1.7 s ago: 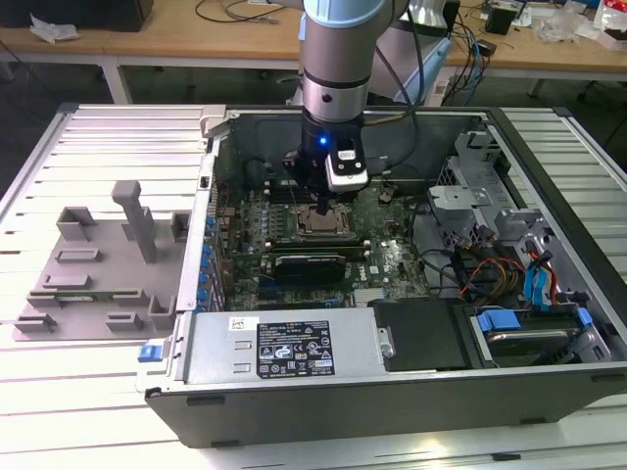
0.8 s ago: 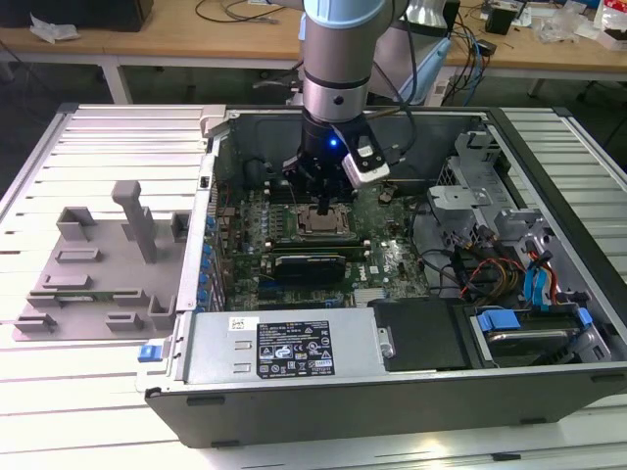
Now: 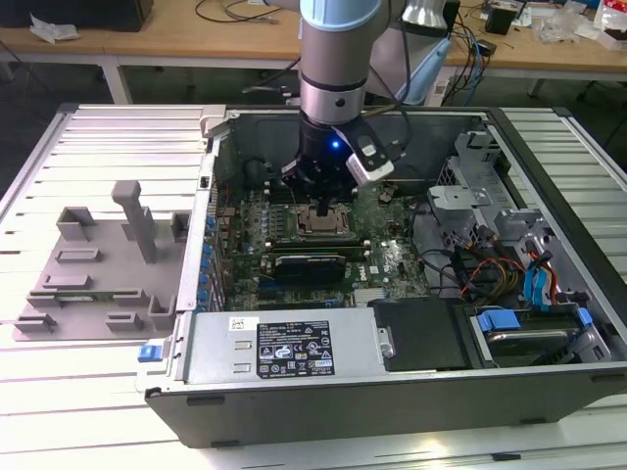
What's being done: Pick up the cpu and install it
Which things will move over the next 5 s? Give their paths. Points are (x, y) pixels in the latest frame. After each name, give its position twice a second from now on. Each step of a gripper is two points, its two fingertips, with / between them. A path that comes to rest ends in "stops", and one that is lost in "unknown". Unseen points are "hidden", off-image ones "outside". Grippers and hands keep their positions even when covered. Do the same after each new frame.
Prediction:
gripper: (322, 214)/(322, 214) (316, 216)/(315, 216) (309, 218)/(309, 218) (306, 221)/(306, 221) (304, 222)/(303, 222) (304, 223)/(304, 223) (304, 224)/(304, 224) (305, 225)/(304, 225) (305, 221)/(304, 221) (310, 216)/(310, 216) (324, 216)/(324, 216)

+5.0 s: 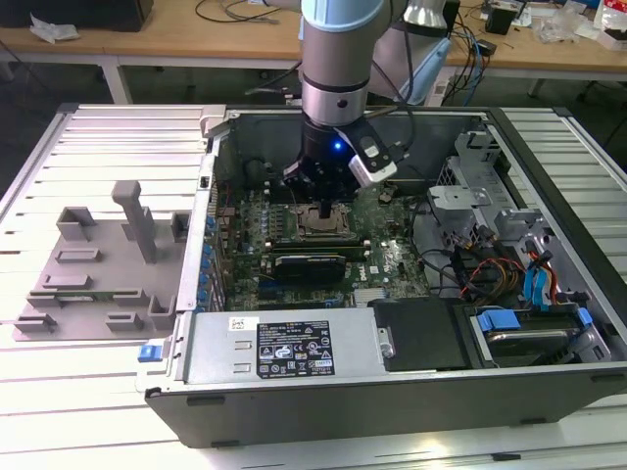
gripper: (324, 216)/(324, 216) (325, 210)/(325, 210) (325, 210)/(325, 210) (325, 210)/(325, 210) (325, 209)/(325, 209) (325, 207)/(325, 207) (326, 204)/(325, 204) (327, 196)/(326, 196) (327, 193)/(326, 193) (326, 193)/(326, 193) (320, 193)/(320, 193)

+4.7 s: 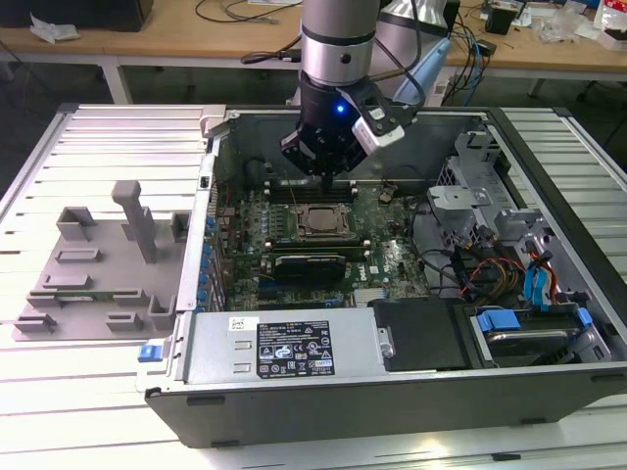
metal CPU socket lever: (293, 195) (293, 195) (293, 195) (293, 195) (293, 195) (293, 195) (293, 195) (294, 194) (295, 194) (296, 194) (314, 196)
gripper: (324, 193)/(324, 193) (317, 193)/(316, 193) (305, 193)/(305, 193) (291, 193)/(291, 193) (287, 189)/(287, 189) (281, 189)/(281, 189) (278, 184)/(278, 184) (276, 182)/(276, 182) (278, 181)/(278, 181) (285, 182)/(285, 182) (301, 182)/(301, 182)

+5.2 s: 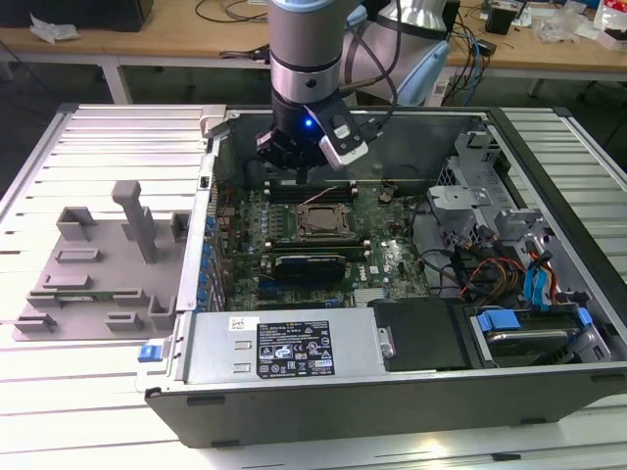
gripper: (301, 182)/(301, 182) (304, 185)/(303, 185) (310, 187)/(309, 188) (316, 191)/(315, 191) (316, 190)/(316, 190) (318, 193)/(317, 193) (319, 195)/(319, 195) (320, 196)/(320, 196) stops

